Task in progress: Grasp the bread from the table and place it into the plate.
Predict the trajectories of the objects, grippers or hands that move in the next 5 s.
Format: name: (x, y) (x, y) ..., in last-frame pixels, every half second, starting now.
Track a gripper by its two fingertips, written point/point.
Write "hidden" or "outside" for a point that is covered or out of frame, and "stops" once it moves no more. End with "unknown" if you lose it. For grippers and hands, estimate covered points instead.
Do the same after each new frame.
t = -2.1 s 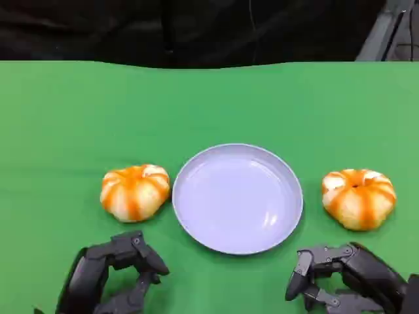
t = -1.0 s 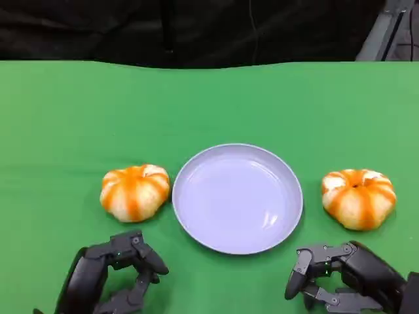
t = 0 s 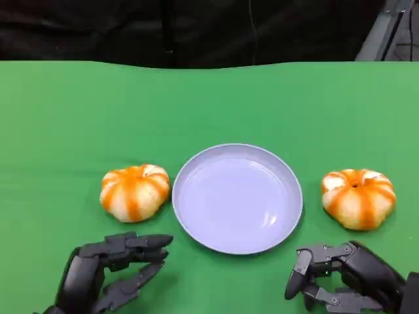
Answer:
left gripper: (164, 262)/(173, 238) (165, 262)/(172, 233) (165, 262)/(172, 233) (165, 262)/(172, 233) (165, 262)/(172, 233) (164, 261)/(169, 227) (162, 261)/(161, 215) (161, 260)/(154, 205) (161, 260)/(151, 203) (156, 256)/(147, 199) (147, 246)/(137, 186)

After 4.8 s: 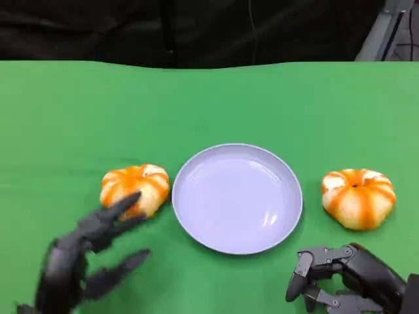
left gripper: (150, 251)/(141, 192) (143, 238)/(133, 175) (145, 238)/(136, 174) (150, 233)/(144, 172) (153, 229)/(150, 168) (154, 222)/(153, 163) (149, 221)/(148, 161) (149, 227)/(146, 167) (151, 227)/(148, 169) (153, 224)/(150, 167) (149, 221)/(152, 167)

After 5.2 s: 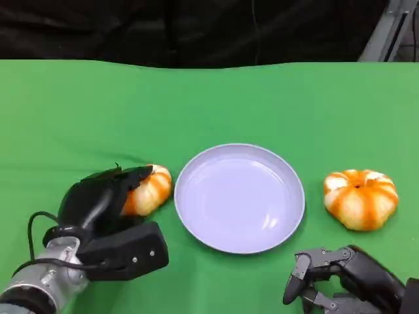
orange striped bread roll: (138, 190) (138, 190) (141, 191) (145, 184) (148, 171) (148, 166) (148, 166) (163, 156) (179, 159) (202, 164) (220, 167)
left gripper: (147, 220)/(153, 167) (147, 218)/(154, 173) (147, 219)/(156, 178) (149, 213)/(158, 172) (150, 202)/(160, 160) (150, 197)/(160, 155) (150, 197)/(160, 155) (163, 188)/(174, 145) (177, 192)/(190, 149) (197, 196)/(212, 153) (214, 199)/(231, 156)

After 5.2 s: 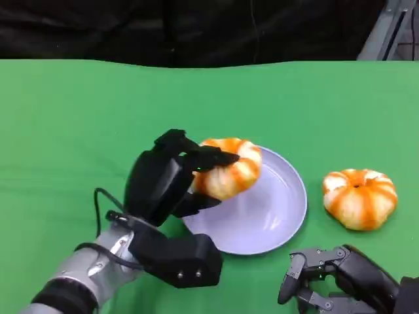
orange striped bread roll: (227, 169) (233, 176) (239, 183) (244, 190) (247, 195) (250, 200) stops
left gripper: (221, 200)/(239, 157) (225, 205)/(245, 163) (228, 209)/(252, 169) (232, 213)/(258, 175) (245, 206)/(261, 158) (257, 198)/(263, 141) (250, 172)/(253, 110) (236, 160)/(236, 101) (230, 161)/(227, 101) (225, 162)/(219, 102) (189, 177)/(180, 120)

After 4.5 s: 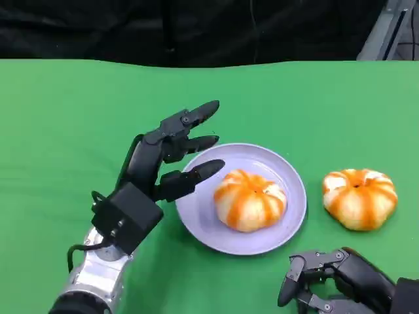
left gripper: (225, 162)/(219, 102) (189, 177)/(180, 120) (173, 183)/(162, 127) (170, 184)/(158, 127) (169, 183)/(157, 126) (165, 185)/(153, 128) (157, 190)/(144, 134) (148, 195)/(135, 139) (145, 198)/(132, 142) stops

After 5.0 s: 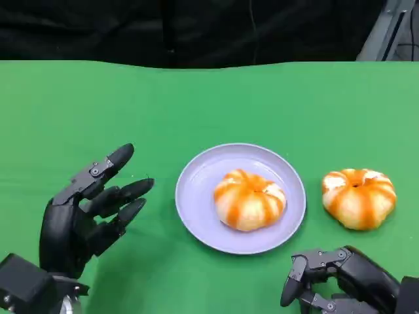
left gripper: (145, 199)/(132, 145) (145, 199)/(132, 145) (145, 199)/(132, 145) (145, 199)/(132, 145) (145, 199)/(132, 145) (145, 199)/(132, 145) (145, 199)/(132, 145) (145, 199)/(132, 145) (143, 209)/(131, 155) (141, 226)/(130, 172) (137, 240)/(126, 187)

